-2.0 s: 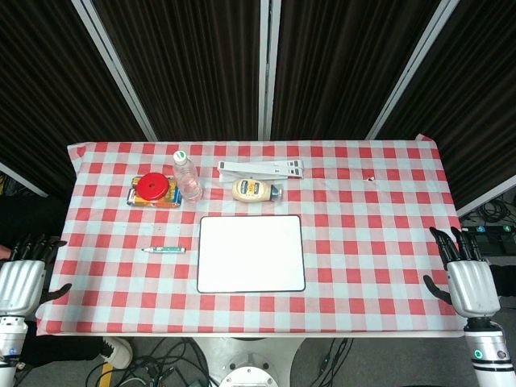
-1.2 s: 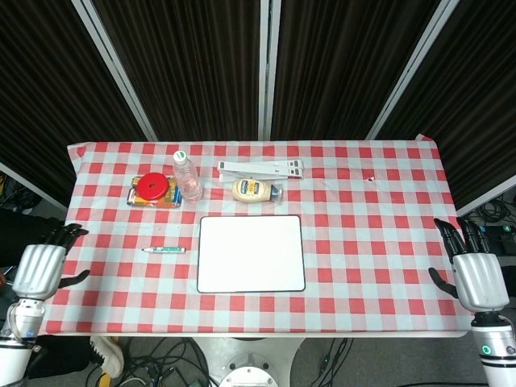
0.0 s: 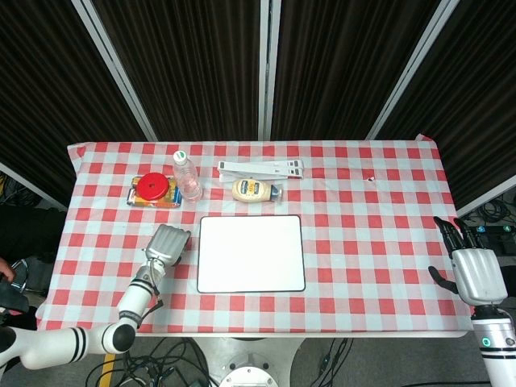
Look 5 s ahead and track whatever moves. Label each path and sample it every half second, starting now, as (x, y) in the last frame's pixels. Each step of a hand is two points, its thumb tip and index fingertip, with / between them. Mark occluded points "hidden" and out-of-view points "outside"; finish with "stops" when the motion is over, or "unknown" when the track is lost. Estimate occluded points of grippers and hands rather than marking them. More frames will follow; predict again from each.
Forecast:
green and white marker pen: (164, 250) (164, 250) (164, 250) (165, 249) (187, 247) (220, 250) (227, 250) (236, 250) (255, 249) (244, 246) (241, 253)
left robot hand: (178, 260)/(187, 244) (174, 258)/(180, 246) (175, 257)/(180, 246) (176, 255)/(181, 246) (198, 250)/(198, 240) (231, 254)/(233, 244) (238, 253)/(240, 244) (247, 253)/(249, 244) (266, 254)/(268, 244) (255, 250)/(256, 241) (252, 257)/(253, 247)
right robot hand: (430, 268)/(435, 217) (429, 268)/(435, 219) (430, 269)/(435, 219) (429, 269)/(435, 219) (431, 271)/(437, 221) (432, 272)/(437, 222) (432, 272)/(437, 222) (437, 273)/(444, 224) (445, 275)/(454, 225) (444, 277)/(452, 227) (441, 277)/(449, 227)
human hand: (3, 277)/(10, 281) (4, 268)/(10, 264) (5, 269)/(14, 267) (15, 263)/(27, 266) (11, 278)/(22, 276) (14, 272)/(24, 271) (22, 260)/(37, 261) (25, 261)/(44, 259) (29, 262)/(41, 261) (20, 273)/(27, 269) (18, 280)/(28, 276)

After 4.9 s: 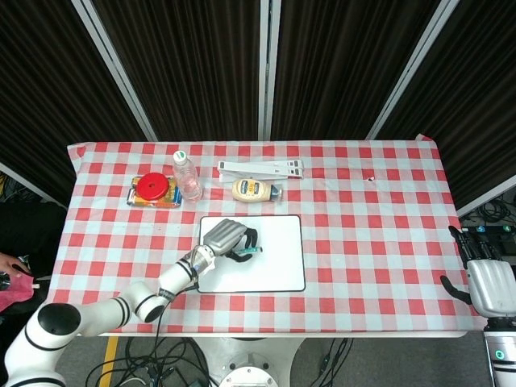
green and white marker pen: (241, 252) (241, 257) (240, 255) (241, 253) (239, 255) (240, 255) (242, 252) (256, 258) (265, 258) (217, 243) (185, 237)
left robot hand: (252, 256)/(253, 246) (252, 261)/(253, 252) (250, 259)/(251, 250) (250, 256)/(252, 246) (249, 258)/(250, 248) (250, 258)/(251, 248) (253, 255)/(253, 245) (266, 260)/(266, 251) (275, 261)/(275, 252) (227, 247)/(228, 238) (195, 241)/(201, 226)
human hand: (20, 276)/(30, 273) (11, 295)/(18, 289) (6, 305)/(13, 298) (6, 305)/(13, 299) (7, 302)/(12, 293) (8, 297)/(16, 289) (8, 286)/(20, 284) (8, 282)/(22, 281) (7, 284)/(20, 281) stops

